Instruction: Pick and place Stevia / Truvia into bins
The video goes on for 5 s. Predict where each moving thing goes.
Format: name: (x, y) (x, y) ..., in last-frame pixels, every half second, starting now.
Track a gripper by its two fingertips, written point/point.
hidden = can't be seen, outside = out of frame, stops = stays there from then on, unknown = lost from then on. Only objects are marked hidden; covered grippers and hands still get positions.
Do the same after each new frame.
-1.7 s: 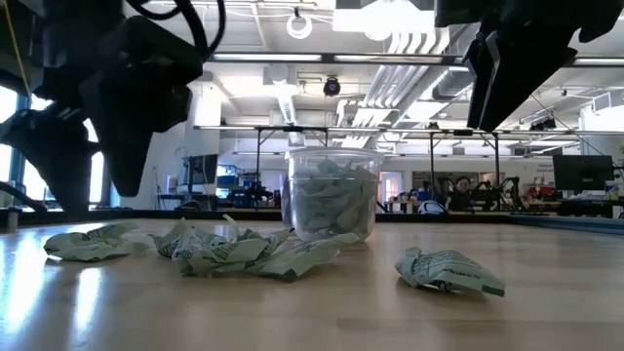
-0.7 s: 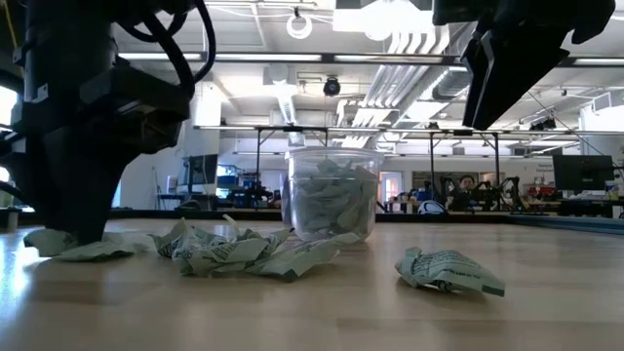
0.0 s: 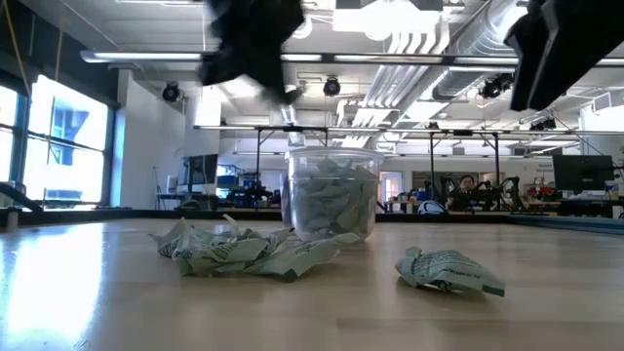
crumpled green sweetener packet: (285, 97) (317, 144) (331, 167) stops
crumpled green sweetener packet: (244, 233) (244, 233) (244, 233) (244, 233) (249, 233) (266, 114) (312, 136) (333, 162) stops
crumpled green sweetener packet: (187, 240) (187, 240) (187, 240) (187, 240) (187, 240) (187, 240) (187, 240) (187, 240) (199, 239) (81, 227) (275, 113)
crumpled green sweetener packet: (255, 237) (255, 237) (255, 237) (255, 237) (255, 237) (255, 237) (255, 237) (255, 237) (266, 237) (286, 238) (291, 238)
robot's left gripper: (282, 112)/(283, 110) (323, 167)/(342, 154) (230, 157)/(217, 137) (246, 226)/(241, 222) (242, 241)/(239, 244) (207, 151)/(207, 151) (322, 162)/(328, 159) (197, 88)/(167, 40) (178, 254)/(132, 269) (117, 259)/(115, 260) (306, 77)/(306, 77)
robot's right gripper: (531, 109)/(512, 111) (557, 101)/(542, 105) (579, 151)/(557, 144) (582, 150)/(563, 147) (558, 152)/(547, 149) (552, 152)/(543, 148) (557, 149)/(546, 147) (577, 136)/(538, 139) (566, 154)/(517, 160) (549, 161)/(515, 164) (482, 164)/(473, 160)

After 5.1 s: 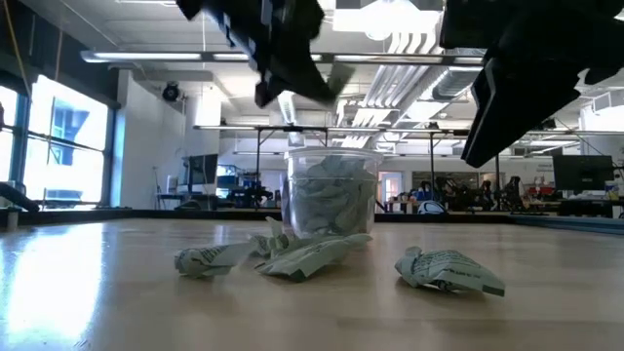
crumpled green sweetener packet: (333, 86) (353, 128) (364, 151) stops
crumpled green sweetener packet: (449, 271) (449, 271) (449, 271) (445, 271) (413, 260) (360, 197) (337, 138) (337, 160) stops
crumpled green sweetener packet: (215, 260) (215, 260) (215, 260) (215, 260) (215, 260) (215, 260) (215, 260) (215, 260) (218, 259) (246, 238) (299, 189)
robot's left gripper: (329, 95)/(329, 94) (337, 128)/(350, 102) (194, 112)/(186, 62) (81, 129)/(43, 103) (23, 146)/outside outside (182, 193)/(174, 150) (258, 186)/(253, 140) (262, 231)/(186, 228) (166, 266)/(162, 267) (304, 64)/(305, 63)
robot's right gripper: (473, 163)/(466, 160) (476, 165)/(468, 164) (513, 142)/(475, 155) (421, 195)/(412, 211) (411, 321)/(436, 300) (345, 111)/(348, 113) (331, 124)/(339, 125) (444, 118)/(428, 106) (553, 173)/(514, 156) (606, 188)/(557, 167) (601, 159)/(577, 150)

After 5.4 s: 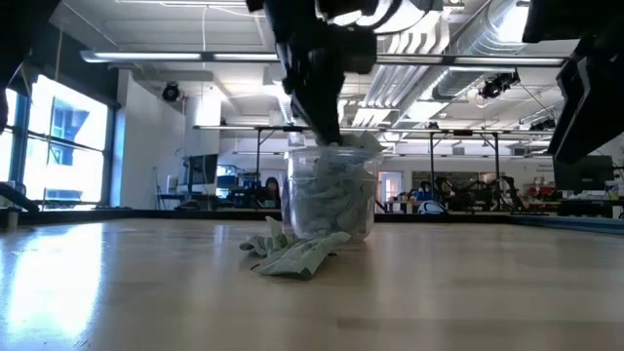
crumpled green sweetener packet: (341, 150) (325, 162) stops
crumpled green sweetener packet: (262, 246) (262, 246) (262, 246) (262, 245) (240, 244) (152, 219) (306, 100) (311, 139) (314, 162) hidden (314, 162)
crumpled green sweetener packet: (291, 238) (291, 238) (291, 238) (292, 238) (293, 239) (293, 239) (293, 239) (293, 239) (293, 239) (293, 239) (223, 214)
crumpled green sweetener packet: (314, 244) (314, 244) (314, 244) (315, 244) (316, 244) (316, 244) (316, 244) (316, 244) (316, 244) (316, 244) (194, 237)
robot's left gripper: (335, 146)/(336, 145) (321, 163)/(322, 159) (265, 111)/(276, 95) (235, 220)/(273, 211) (217, 261)/(252, 262) (150, 227)/(150, 227) (300, 105)/(301, 105) (315, 148)/(330, 139) (233, 120)/(260, 86) (304, 232)/(341, 220) (210, 242)/(211, 243)
robot's right gripper: (559, 158)/(549, 153) (539, 164)/(536, 157) (535, 162)/(531, 154) (541, 162)/(533, 153) (542, 163)/(533, 152) (537, 161)/(531, 150) (532, 160)/(528, 150) (543, 165)/(540, 157) (550, 166)/(544, 157) stops

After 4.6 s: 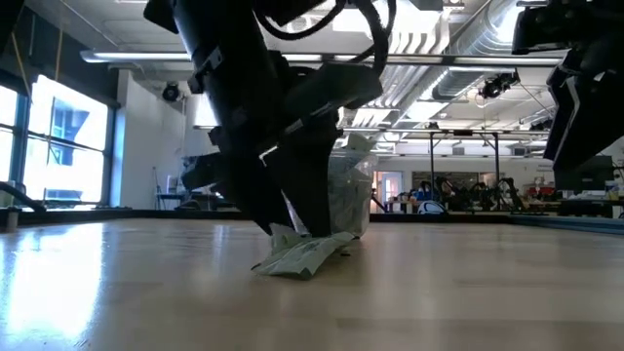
crumpled green sweetener packet: (293, 239) (206, 208) (286, 180) (334, 164) stops
crumpled green sweetener packet: (316, 244) (164, 235) (160, 236) (157, 236) (157, 236) (155, 232) (153, 226) (184, 230) (207, 233) (207, 233) (190, 231)
robot's left gripper: (293, 249)/(327, 241) (205, 219)/(205, 219) (343, 78)/(343, 77) (338, 155)/(360, 140) (195, 94)/(207, 87) (161, 218)/(184, 216) (152, 247)/(160, 250) (266, 133)/(267, 133) (230, 136)/(232, 136) (185, 218)/(198, 223) (186, 252)/(190, 254)
robot's right gripper: (556, 168)/(545, 158) (553, 167)/(544, 156) (544, 164)/(537, 152) (541, 163)/(539, 154) (537, 160)/(535, 149) (548, 164)/(540, 147) (550, 165)/(542, 149) (542, 165)/(536, 148) (526, 165)/(525, 150) (529, 168)/(528, 154) (530, 171)/(530, 157)

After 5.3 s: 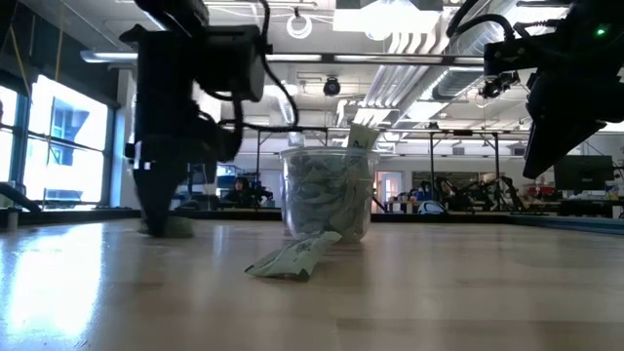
crumpled green sweetener packet: (166, 227) (280, 71) (316, 157) (316, 160) (316, 160) (316, 160) (316, 160) (314, 167) stops
crumpled green sweetener packet: (293, 257) (293, 257) (293, 257) (293, 257) (293, 257) (276, 172) (258, 87) (309, 143) (330, 164) stops
robot's left gripper: (145, 246)/(145, 246) (275, 82)/(276, 82) (304, 153)/(318, 140) (244, 116)/(265, 86) (308, 193)/(357, 176) (177, 251)/(184, 260) (248, 101)/(248, 101) (336, 143)/(338, 142) (323, 115)/(333, 110) outside outside
robot's right gripper: (528, 173)/(528, 159) (521, 171)/(522, 156) (533, 175)/(532, 161) (535, 171)/(533, 158) (556, 170)/(547, 156) (558, 169)/(548, 155) (556, 168)/(547, 152) (558, 168)/(553, 154) (559, 169)/(554, 155) (568, 145)/(549, 149) (477, 9)/(474, 31)

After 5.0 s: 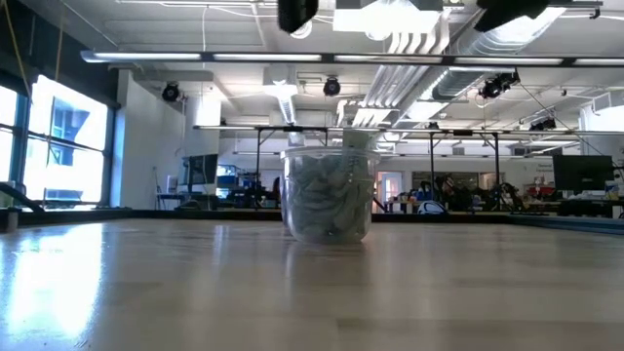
robot's left gripper: outside outside outside (183, 37)/(177, 23) (183, 50)/(182, 38) (182, 51)/(182, 38) (165, 21)/(160, 5) (160, 84)/(154, 69) (161, 89)/(156, 76) stops
robot's right gripper: (477, 9)/(474, 31) outside outside outside/(498, 29) (506, 35)/(486, 73) (499, 72)/(483, 107) (518, 53)/(494, 93) stops

